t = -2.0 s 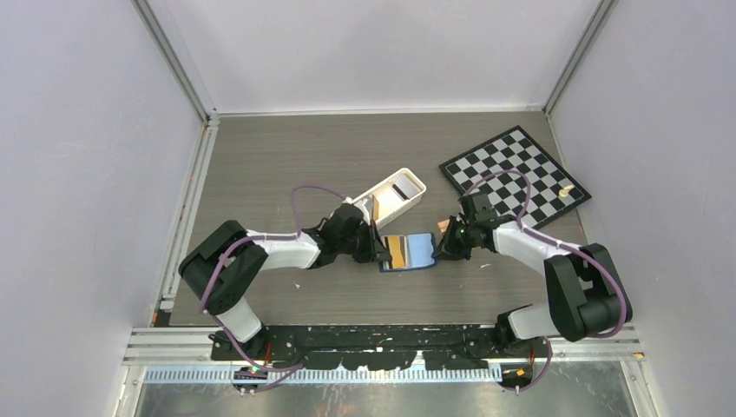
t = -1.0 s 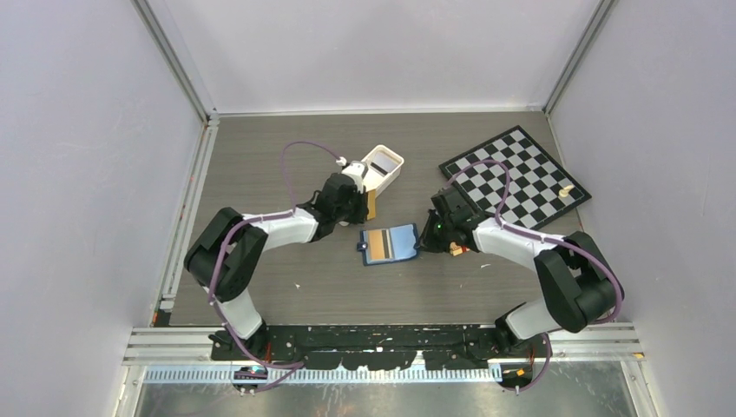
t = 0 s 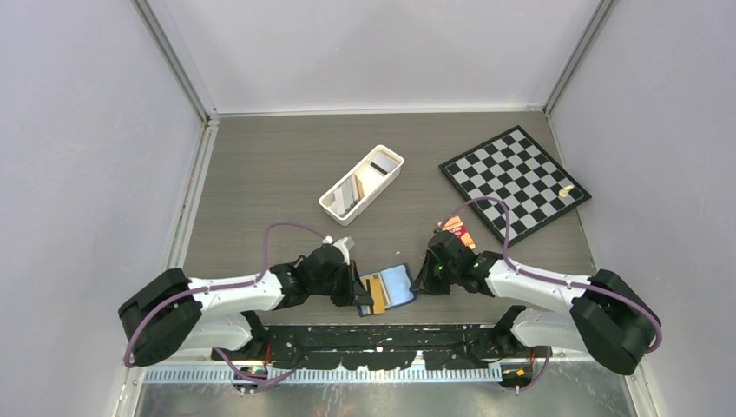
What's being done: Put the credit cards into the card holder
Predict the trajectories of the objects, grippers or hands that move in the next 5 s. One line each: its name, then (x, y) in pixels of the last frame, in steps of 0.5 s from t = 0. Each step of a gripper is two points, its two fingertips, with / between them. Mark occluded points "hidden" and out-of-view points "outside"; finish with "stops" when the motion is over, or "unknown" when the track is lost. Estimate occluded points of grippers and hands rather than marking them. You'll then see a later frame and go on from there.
orange credit card with black stripe: (376, 295) (378, 293) (379, 292) (381, 290) (383, 287) (383, 284) (383, 283) (383, 281) (385, 282) stops
robot's left gripper: (371, 301)/(372, 301) (377, 299)/(378, 299) (378, 295)/(379, 295) (379, 294)/(379, 293) (378, 290)/(379, 290) (379, 288)/(380, 288) (379, 286)/(379, 285) (381, 285)/(381, 285) stops

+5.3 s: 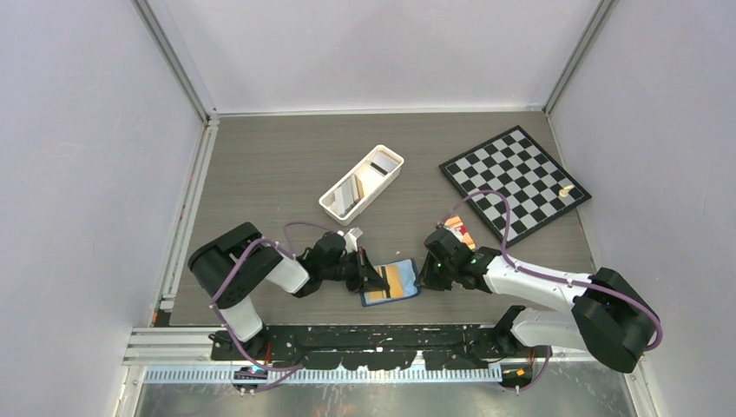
robot's left gripper: (388, 286)/(388, 286) (385, 284)/(386, 284) (393, 286)/(394, 286) (392, 284)/(399, 282) (382, 283)/(396, 282) (388, 284)/(401, 283) (395, 286)/(408, 286) (377, 280)/(396, 282) (339, 288)/(361, 288) (353, 287)/(363, 287) (362, 284)/(366, 284)
robot's right gripper: (417, 284)/(417, 284) (417, 284)/(417, 284) (418, 285)/(418, 285) (420, 285)/(420, 285) (418, 284)/(426, 286) (421, 285)/(423, 285) (422, 288)/(423, 288) (420, 277)/(430, 281) (409, 281)/(423, 287) stops

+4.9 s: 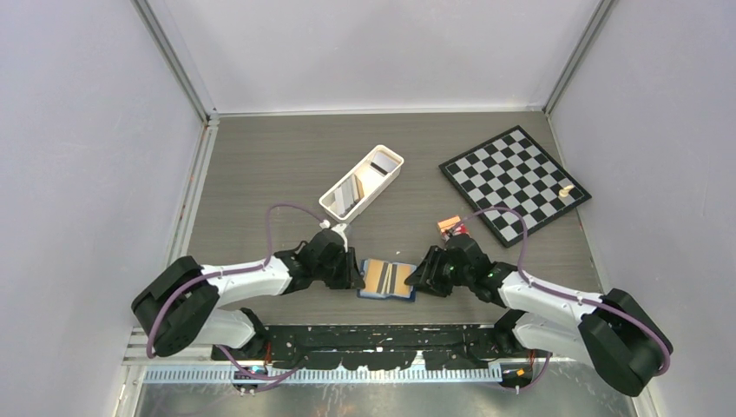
blue card holder: (388, 280) (392, 274) (389, 271) (392, 272) (398, 273) (399, 272) (396, 271) (387, 270) (384, 267) (388, 262) (398, 247)
robot's left gripper: (359, 285)/(364, 285) (369, 283)/(373, 282) (374, 283)/(377, 283) (365, 284)/(375, 283) (350, 283)/(365, 283) (351, 286)/(367, 286) (362, 283)/(374, 283) (371, 281)/(374, 281) (374, 280)/(375, 280) (361, 276)/(365, 276) (349, 247)/(366, 255)
robot's right gripper: (406, 282)/(415, 288) (407, 274)/(416, 280) (392, 267)/(402, 271) (379, 250)/(395, 253) (380, 250)/(398, 253) (440, 254)/(458, 259) (416, 270)/(431, 273) (392, 269)/(406, 273) (381, 264)/(391, 269) (388, 265)/(390, 267) (397, 248)/(399, 249)

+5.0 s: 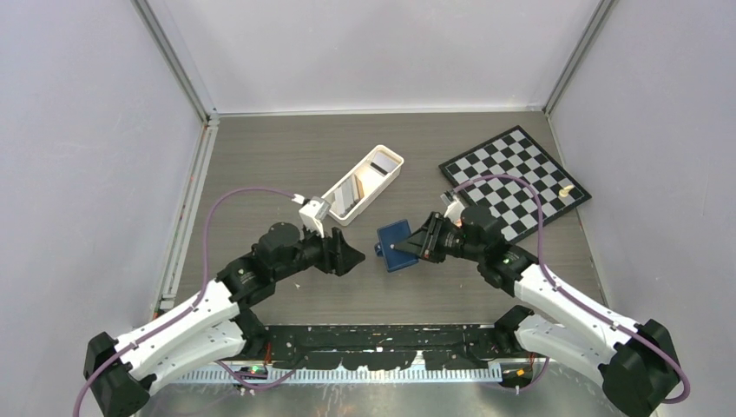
robot's left gripper: (348, 248)/(364, 255) (358, 251)/(375, 259) (363, 253)/(379, 259) (352, 260)/(367, 260) (367, 257)/(383, 256) (372, 258)/(389, 257) (372, 259)/(387, 258) (370, 264)/(384, 263) (372, 266)/(384, 265) (375, 262)/(389, 261) (375, 265)/(393, 268)

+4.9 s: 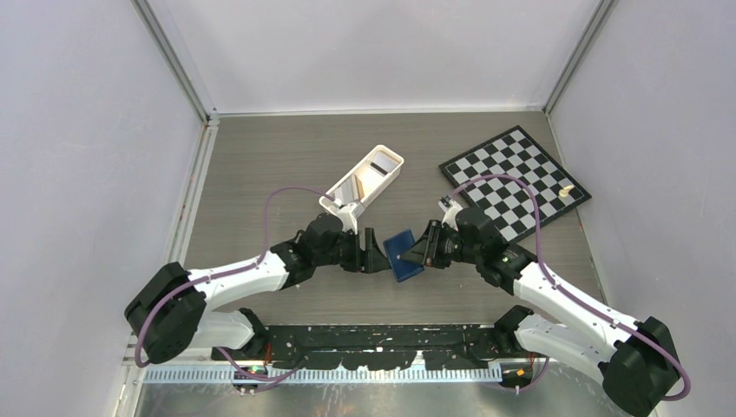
robot's left gripper: (374, 263)/(391, 265) (376, 260)/(393, 266) (373, 249)/(385, 250) (381, 249)/(381, 249) (376, 255)/(377, 255) (384, 258)/(385, 258) (391, 261)/(393, 261) (388, 262)/(397, 260) (382, 256)/(396, 263) stops

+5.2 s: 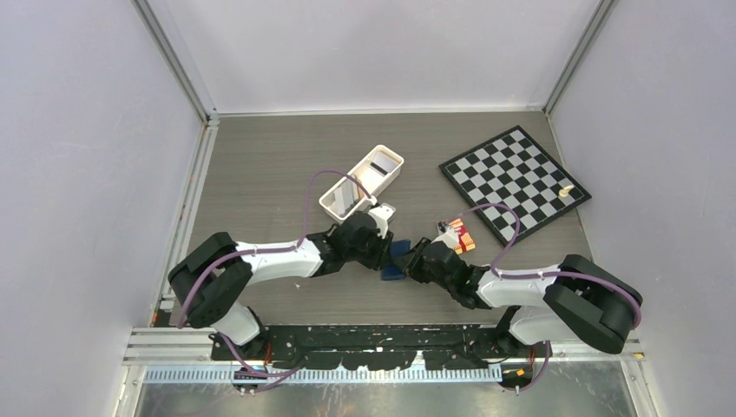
robot's left gripper: (384, 255)/(391, 260) (387, 257)/(388, 257) (387, 256)/(387, 256) (385, 254)/(386, 254) (386, 253)/(386, 254) (390, 253)/(391, 253) (392, 254)/(392, 254) (390, 256)/(393, 257) (374, 247)/(392, 253) (363, 270)/(384, 271) (363, 275)/(383, 272)
robot's right gripper: (395, 261)/(398, 263) (395, 261)/(398, 263) (392, 260)/(395, 262) (394, 262)/(403, 267) (400, 265)/(402, 266) (397, 263)/(399, 264) (398, 263)/(399, 264) (398, 263)/(400, 264) (400, 264)/(402, 265) (416, 253)/(435, 260) (402, 243)/(418, 245)

